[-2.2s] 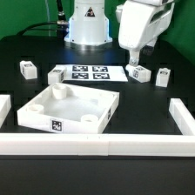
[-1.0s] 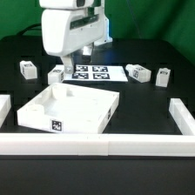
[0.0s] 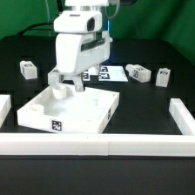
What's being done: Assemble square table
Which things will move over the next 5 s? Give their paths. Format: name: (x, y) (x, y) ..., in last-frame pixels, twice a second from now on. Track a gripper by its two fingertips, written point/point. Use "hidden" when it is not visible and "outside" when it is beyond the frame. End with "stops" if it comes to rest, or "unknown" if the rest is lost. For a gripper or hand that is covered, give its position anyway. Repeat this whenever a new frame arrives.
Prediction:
white square tabletop: (70, 107) (70, 107) (66, 110) (82, 111) (98, 111) (114, 112) (126, 114) (139, 115) (141, 117) stops
gripper: (82, 93)/(93, 85) (84, 102)/(95, 93) (88, 99)/(92, 96) (89, 98)/(90, 97) (92, 98)/(93, 97) (123, 100)/(124, 99) (134, 101)/(133, 100) (144, 103)/(143, 102) (145, 106)/(142, 99) (146, 108)/(141, 98) (145, 97)/(144, 89)

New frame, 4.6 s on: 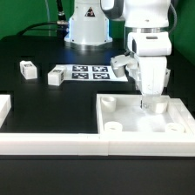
gripper: (146, 108)/(141, 98) (148, 90)/(149, 82) (164, 79)/(172, 73) (160, 71)/(182, 66) (160, 70)/(186, 67) (155, 72)/(184, 71) (153, 70)/(181, 70) (152, 69)/(179, 71) (151, 72)/(177, 75) (151, 75)/(175, 79) (154, 77)/(178, 80)

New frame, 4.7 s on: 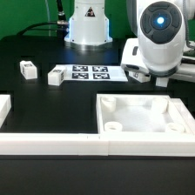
white tagged table leg: (163, 77) (164, 77) (165, 77) (163, 71) (161, 59) (164, 52) (177, 43) (182, 52) (191, 59) (185, 68) (183, 79)
gripper: (151, 75)/(175, 79) (155, 77)/(178, 80) (161, 78)/(172, 79) (159, 75)/(170, 76) (157, 47)/(170, 47) (157, 46)/(172, 45) (168, 36)/(185, 34) (183, 36)/outside outside (178, 55)/(193, 54) (173, 68)/(190, 67)

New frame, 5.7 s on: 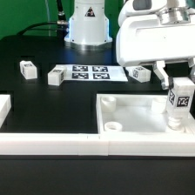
white tagged table leg: (180, 102) (179, 109) (178, 109) (178, 109) (178, 109) (178, 109) (178, 109) (177, 110) (176, 111) (178, 111) (179, 111)
gripper: (173, 87)/(189, 85) (173, 96)/(189, 94) (165, 98)/(193, 95) (162, 98)/outside (162, 96)/outside (165, 99)/outside (160, 105)/outside (170, 103)/(187, 102) (169, 103)/(185, 105) (180, 102)/(188, 107) (166, 100)/outside

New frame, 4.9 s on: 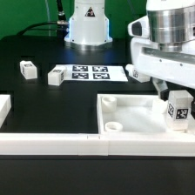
gripper: (169, 100)/outside (161, 103)/outside (163, 106)/outside (171, 105)/(188, 106) (173, 102)/(184, 107) (178, 102)/(187, 109) (163, 101)/outside (159, 107)/outside (170, 105)/(186, 105) (172, 104)/(188, 107) (181, 103)/(188, 109)

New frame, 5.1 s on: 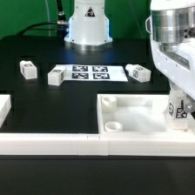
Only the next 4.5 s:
gripper: (181, 102)/(188, 109) (165, 102)/outside (160, 105)/outside (170, 106)/outside (173, 105)/(187, 109) (183, 105)/(186, 111) (184, 104)/(183, 113) (180, 103)/(191, 114) (172, 104)/outside (168, 104)/outside

